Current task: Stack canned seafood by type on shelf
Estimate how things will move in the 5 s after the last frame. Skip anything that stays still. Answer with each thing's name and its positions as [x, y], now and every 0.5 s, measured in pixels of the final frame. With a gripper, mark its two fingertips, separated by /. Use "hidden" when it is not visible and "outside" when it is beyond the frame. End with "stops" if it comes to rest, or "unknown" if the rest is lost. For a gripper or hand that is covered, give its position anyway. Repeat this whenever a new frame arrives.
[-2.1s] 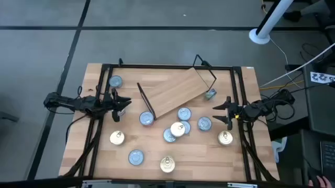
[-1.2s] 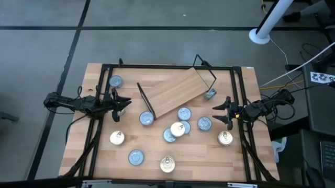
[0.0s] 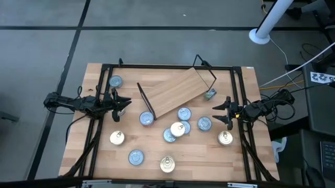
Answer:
robot's left gripper: [132, 100]/[132, 102] [129, 96]/[129, 99] [145, 102]/[145, 105] [170, 114]/[170, 120] [176, 130]/[173, 135] [175, 131]/[172, 135] [173, 132]/[170, 136] [174, 131]/[171, 135] [174, 132]/[173, 133] stops
robot's right gripper: [212, 116]/[212, 109] [212, 116]/[212, 109] [212, 116]/[212, 109] [212, 116]/[212, 109] [213, 115]/[212, 107] [205, 118]/[205, 109] [191, 125]/[191, 117] [189, 128]/[188, 121] [191, 130]/[189, 122] [191, 132]/[189, 125] [191, 128]/[189, 121]

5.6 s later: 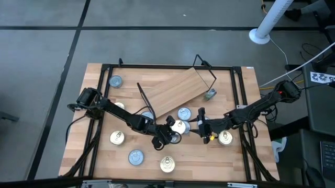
robot's left gripper: [175, 134]/[175, 134] [177, 134]/[177, 134] [180, 132]/[180, 132] [180, 132]/[180, 132] [181, 132]/[181, 132] [182, 132]/[182, 132] [183, 130]/[183, 131] [188, 123]/[187, 130] [187, 121]/[183, 129] stops
robot's right gripper: [190, 130]/[188, 122] [193, 132]/[191, 124] [193, 131]/[190, 124] [192, 124]/[190, 117] [187, 121]/[186, 114] [187, 127]/[184, 120] stops

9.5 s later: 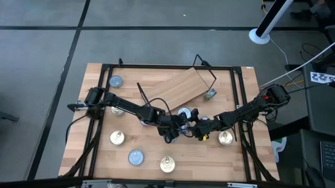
gold-lidded seafood can: [182, 126] [182, 126] [182, 126] [182, 126] [182, 125] [182, 125] [182, 124] [182, 124] [182, 124] [182, 123] [186, 116]
robot's left gripper: [185, 125]/[178, 128] [186, 124]/[178, 128] [187, 124]/[177, 129] [187, 123]/[177, 130] [187, 123]/[177, 130] [187, 119]/[178, 126] [187, 121]/[177, 128] [188, 121]/[178, 128] [186, 122]/[178, 127] [183, 122]/[178, 125] [188, 116]/[184, 119]
robot's right gripper: [186, 127]/[184, 121] [186, 127]/[184, 121] [186, 127]/[184, 121] [186, 127]/[184, 121] [186, 127]/[184, 121] [186, 127]/[184, 121] [186, 127]/[184, 121] [187, 128]/[184, 121] [186, 127]/[184, 120] [188, 123]/[187, 115] [192, 115]/[192, 107]

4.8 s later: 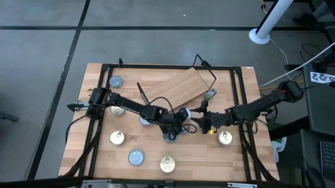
gold-lidded seafood can: [182, 122] [191, 108] [193, 91] [192, 89] stops
robot's left gripper: [185, 119]/[181, 123] [192, 105]/[189, 110] [195, 87]/[193, 93] [194, 86]/[192, 91] [193, 85]/[191, 91] [190, 84]/[189, 92] [190, 84]/[188, 92] [189, 86]/[186, 94] [189, 85]/[187, 93] [191, 76]/[190, 86] [178, 69]/[179, 80]
robot's right gripper: [191, 118]/[190, 110] [196, 111]/[197, 102] [202, 106]/[204, 96] [202, 106]/[204, 97] [202, 107]/[204, 97] [202, 107]/[204, 98] [203, 107]/[205, 98] [204, 108]/[206, 99] [206, 107]/[208, 99] [205, 102]/[207, 94] [205, 104]/[206, 96]

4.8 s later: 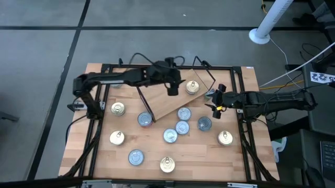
green-labelled seafood can: [210, 95] hidden hidden hidden hidden hidden [199, 96] [188, 96] [178, 96] [179, 94] [180, 94]
robot's left gripper: [184, 69]/[185, 80] [174, 73]/[174, 84] [172, 78]/[172, 88] [172, 78]/[172, 88] [172, 78]/[172, 88] [172, 79]/[172, 89] [172, 81]/[172, 91] [169, 87]/[168, 98] [167, 94]/[165, 105] stops
robot's right gripper: [205, 104]/[206, 96] [205, 108]/[205, 100] [209, 102]/[207, 95] [210, 99]/[207, 92] [212, 98]/[209, 91] [213, 99]/[212, 95] [207, 106]/[205, 102] [187, 102]/[186, 97] [181, 100]/[180, 96] [181, 97]/[180, 93] [182, 100]/[179, 92]

